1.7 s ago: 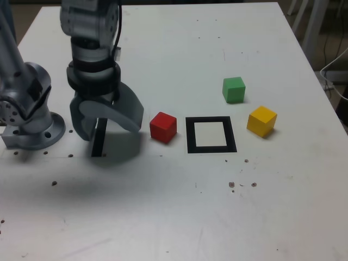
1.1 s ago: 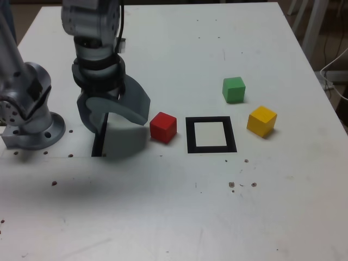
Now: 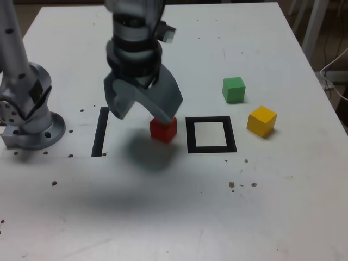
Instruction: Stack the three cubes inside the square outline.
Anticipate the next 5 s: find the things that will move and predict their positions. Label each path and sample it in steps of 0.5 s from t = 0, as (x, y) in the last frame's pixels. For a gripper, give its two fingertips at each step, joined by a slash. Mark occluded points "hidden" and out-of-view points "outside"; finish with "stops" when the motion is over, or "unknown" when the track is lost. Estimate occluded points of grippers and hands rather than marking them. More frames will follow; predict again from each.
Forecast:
red cube: (163, 127) (163, 127) (164, 126) (166, 123) (168, 121) (189, 107) (196, 110) (203, 121) (209, 130) (210, 133) (210, 133)
gripper: (173, 130)/(129, 112) (181, 144)/(143, 127) (173, 140)/(147, 130) (166, 134)/(150, 127) (166, 130)/(156, 126) (197, 110)/(186, 109) (198, 112)/(187, 112) (205, 124)/(194, 124) (217, 133)/(201, 132) (244, 142)/(199, 136) (245, 134)/(198, 129)

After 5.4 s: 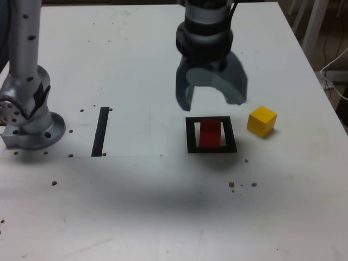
yellow cube: (262, 121) (262, 121) (262, 121) (261, 121) (260, 121) (256, 119) (244, 108) (233, 96) (220, 97) (207, 105) (206, 111)
gripper: (241, 111)/(191, 103) (255, 106)/(208, 87) (272, 125)/(229, 101) (281, 138)/(241, 117) (272, 138)/(248, 126) (257, 129)/(246, 124) (255, 133)/(248, 130) (240, 108)/(232, 105) (218, 102)/(210, 100) (207, 114)/(198, 112) (209, 120)/(200, 119)

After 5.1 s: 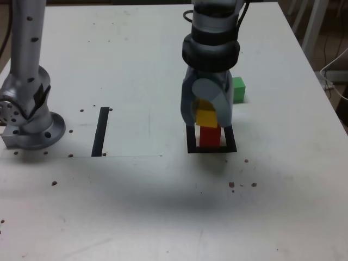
yellow cube: (207, 113) (207, 116) (205, 116) (207, 118) (210, 119) stops
gripper: (210, 122)/(201, 120) (222, 128)/(202, 125) (242, 132)/(192, 121) (245, 133)/(194, 121) (248, 137)/(198, 124) (239, 107)/(188, 99) (229, 75)/(180, 71) (256, 72)/(211, 73) (256, 87)/(216, 86) (254, 90)/(219, 90) (246, 93)/(224, 94)

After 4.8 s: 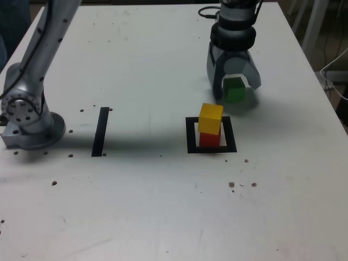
green cube: (234, 90) (234, 90) (233, 89) (226, 76) (216, 79) (202, 90) (208, 96) (208, 100) (212, 103) stops
gripper: (248, 94)/(222, 95) (248, 92)/(226, 94) (243, 93)/(226, 94) (241, 77)/(222, 77) (233, 83)/(212, 81) (218, 97)/(197, 93) (225, 102)/(204, 99) (229, 107)/(203, 103) (243, 111)/(202, 105) (248, 111)/(196, 102) (250, 107)/(197, 99)

